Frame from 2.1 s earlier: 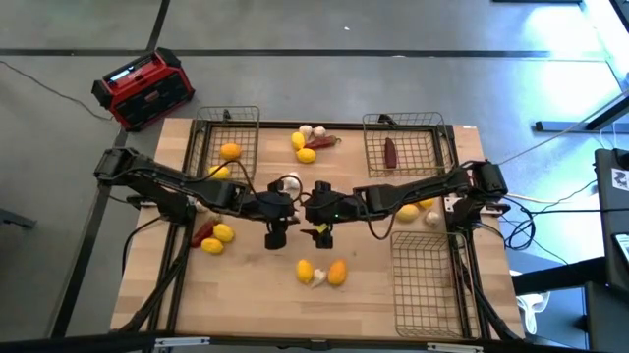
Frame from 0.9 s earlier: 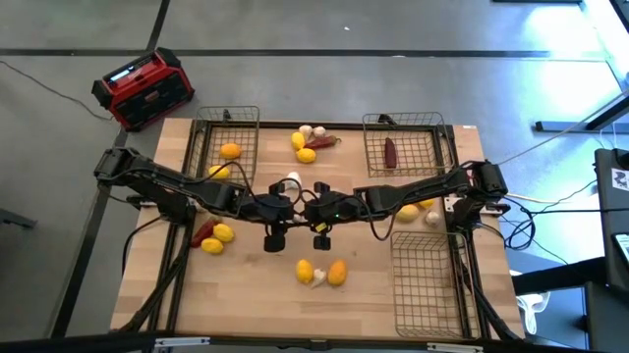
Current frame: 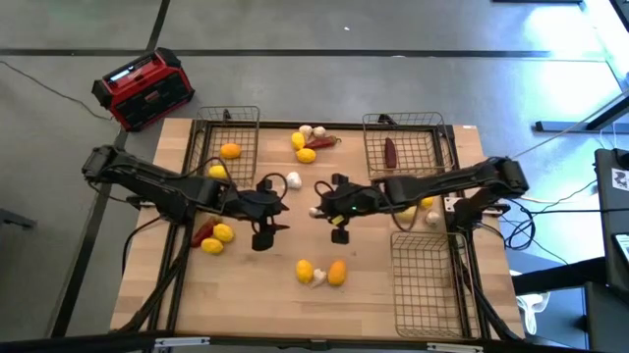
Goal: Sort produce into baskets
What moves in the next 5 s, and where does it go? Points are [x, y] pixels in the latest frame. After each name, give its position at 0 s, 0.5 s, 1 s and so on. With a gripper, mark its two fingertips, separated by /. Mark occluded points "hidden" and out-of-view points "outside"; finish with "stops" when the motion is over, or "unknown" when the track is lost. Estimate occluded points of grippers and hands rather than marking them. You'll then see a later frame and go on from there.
small garlic bulb: [314, 212] hidden hidden hidden hidden hidden hidden [421, 259] stops
robot's right gripper: [318, 216]/[318, 212] [378, 247]/[378, 243] [415, 265]/[416, 261] [419, 264]/[421, 261] [419, 262]/[424, 257] [418, 268]/[426, 259] [383, 258]/[386, 244] [353, 263]/[353, 246] [346, 268]/[342, 249] [340, 281]/[333, 263] [343, 284]/[334, 267]

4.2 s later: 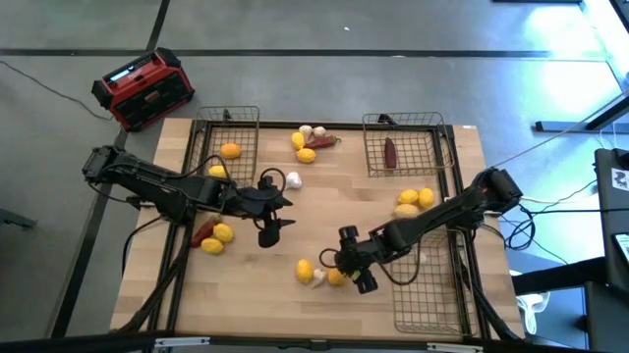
orange mango: [337, 273] [337, 273] [337, 273] [337, 273] [335, 274] hidden hidden hidden hidden [325, 214] [319, 207]
robot's left gripper: [293, 206]/[295, 222] [293, 206]/[295, 222] [292, 205]/[294, 221] [292, 205]/[294, 221] [292, 205]/[294, 221] [292, 206]/[294, 222] [292, 206]/[294, 222] [292, 206]/[294, 222] [293, 205]/[295, 221] [297, 204]/[301, 218] [300, 199]/[306, 210]
robot's right gripper: [345, 276]/[339, 258] [340, 283]/[332, 266] [341, 284]/[332, 268] [345, 280]/[336, 265] [341, 284]/[333, 268] [342, 289]/[334, 271] [345, 286]/[337, 270] [348, 274]/[342, 259] [340, 239]/[339, 223] [322, 223]/[325, 207] [309, 207]/[314, 190]

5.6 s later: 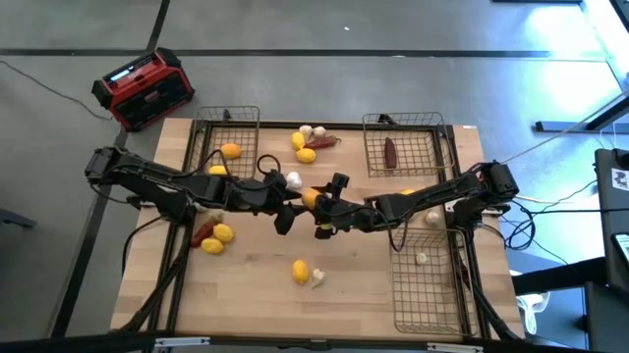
orange mango: [312, 199] [309, 200] [308, 201] [307, 199] [293, 186] [268, 167] [251, 154] [239, 145] [234, 144] [234, 147] [234, 150]
robot's left gripper: [302, 196]/[309, 208] [303, 192]/[311, 207] [305, 196]/[310, 209] [305, 196]/[309, 207] [289, 184]/[294, 196] [262, 163]/[270, 173] [244, 152]/[255, 160] [235, 145]/[246, 153] [226, 144]/[238, 151] [225, 150]/[237, 156] [225, 151]/[237, 158]
robot's right gripper: [306, 206]/[311, 190] [302, 209]/[307, 192] [300, 211]/[304, 193] [300, 213]/[306, 191] [312, 224]/[317, 201] [315, 231]/[319, 208] [315, 228]/[320, 207] [319, 226]/[324, 207] stops

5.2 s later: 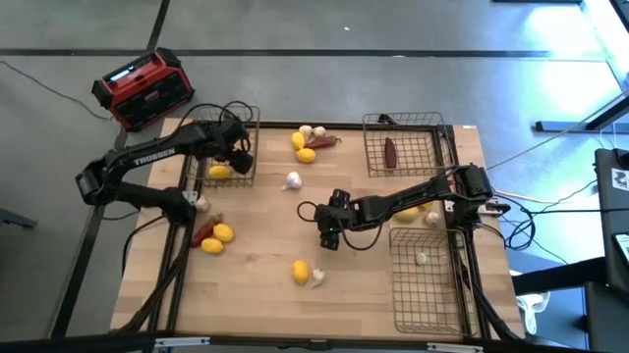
orange mango: [234, 150] [235, 151] [235, 152] [237, 160] [241, 170] stops
robot's left gripper: [226, 151]/[237, 158] [227, 153]/[238, 159] [227, 152]/[238, 159] [226, 148]/[241, 158] [232, 151]/[245, 164] [258, 177]/[264, 194] [279, 220]/[280, 240] [287, 238]/[287, 258] [297, 262]/[292, 281] [307, 265]/[297, 283] [306, 266]/[296, 283]

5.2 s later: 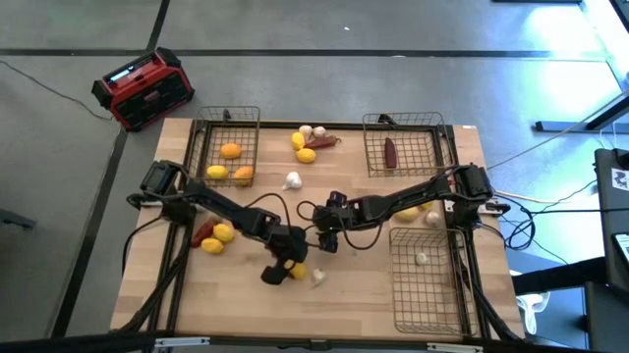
yellow lemon: [297, 269] [297, 269] [295, 259] [286, 229] [269, 186] [249, 153] [237, 143] hidden [231, 160] [229, 164] [228, 165]
robot's left gripper: [301, 262]/[293, 278] [300, 262]/[293, 276] [299, 257]/[294, 270] [288, 224]/[286, 240] [269, 179]/[273, 194] [236, 147]/[247, 157] [222, 144]/[235, 150] [220, 149]/[232, 156] [219, 154]/[231, 161] [216, 154]/[231, 164] [222, 137]/[237, 148]

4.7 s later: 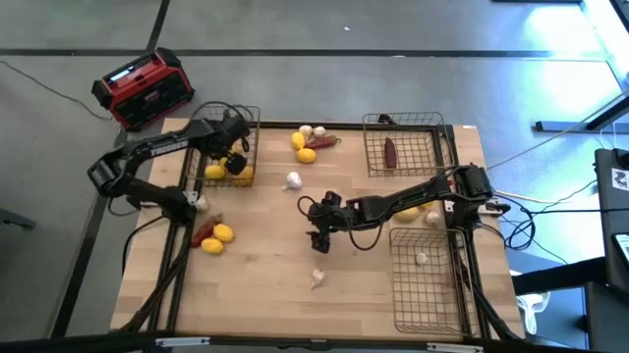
large white garlic bulb: [292, 181] [292, 181] [292, 181] [292, 181] [292, 181] [292, 182] [293, 184] [297, 190] [305, 209] [309, 222] [310, 223]
robot's left gripper: [214, 149]/[229, 161] [240, 141]/[253, 153] [278, 169]/[285, 185] [282, 187]/[291, 202] [277, 183]/[287, 197] [277, 178]/[287, 191] [282, 183]/[287, 191] [287, 193]/[287, 193] [300, 212]/[300, 213] [303, 228]/[303, 229] [305, 228]/[305, 230]
robot's right gripper: [307, 232]/[313, 214] [305, 230]/[312, 212] [305, 230]/[311, 212] [308, 232]/[314, 214] [310, 234]/[315, 216] [309, 234]/[315, 216] [309, 234]/[315, 216] [311, 235]/[318, 218] [322, 238]/[327, 217] [315, 239]/[320, 218] [309, 236]/[315, 215]

